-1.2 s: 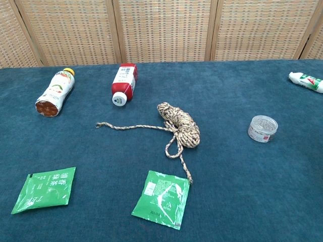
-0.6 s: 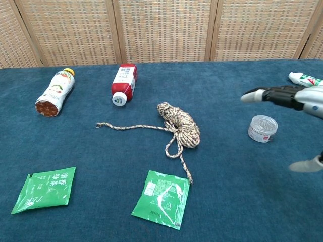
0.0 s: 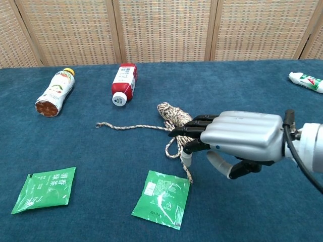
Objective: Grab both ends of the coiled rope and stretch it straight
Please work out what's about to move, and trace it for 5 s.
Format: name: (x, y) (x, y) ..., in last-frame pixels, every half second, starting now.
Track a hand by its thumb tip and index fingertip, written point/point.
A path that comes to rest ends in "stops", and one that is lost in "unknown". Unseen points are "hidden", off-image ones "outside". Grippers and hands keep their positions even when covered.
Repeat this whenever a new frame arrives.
left robot hand: outside outside outside outside outside outside outside outside outside (0, 86)/(12, 64) (75, 115)/(81, 92)
right robot hand: (209, 154)/(187, 165) (197, 167)/(181, 175) (210, 170)/(197, 178) (221, 154)/(209, 159) (216, 145)/(207, 141) (214, 158)/(208, 151) (217, 165)/(212, 158) (216, 166)/(213, 162) (214, 161)/(212, 158) (215, 154)/(212, 151) (213, 156)/(211, 153)

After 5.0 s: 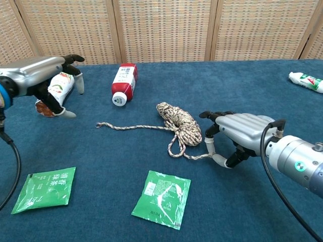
coiled beige speckled rope: (178, 127) (178, 127) (178, 127) (178, 127) (178, 127) (178, 127) (175, 127) (164, 112) (172, 110) (179, 117) (182, 124)
left robot hand: (75, 115)/(81, 92) (100, 119)/(103, 108) (110, 126)/(112, 116) (111, 124)/(112, 117) (111, 125)/(111, 121) (110, 126)/(110, 122) (102, 114)/(102, 110) (78, 93)/(79, 89) (49, 84)/(51, 80) (36, 92)/(42, 72) outside
right robot hand: (213, 156)/(211, 153) (213, 158)/(211, 155) (213, 158)/(212, 155) (215, 157)/(212, 154) (215, 156)/(213, 153) (216, 155)/(214, 152) (220, 146)/(218, 143) (257, 124)/(254, 121) (304, 107)/(302, 104) (322, 102)/(315, 88) outside

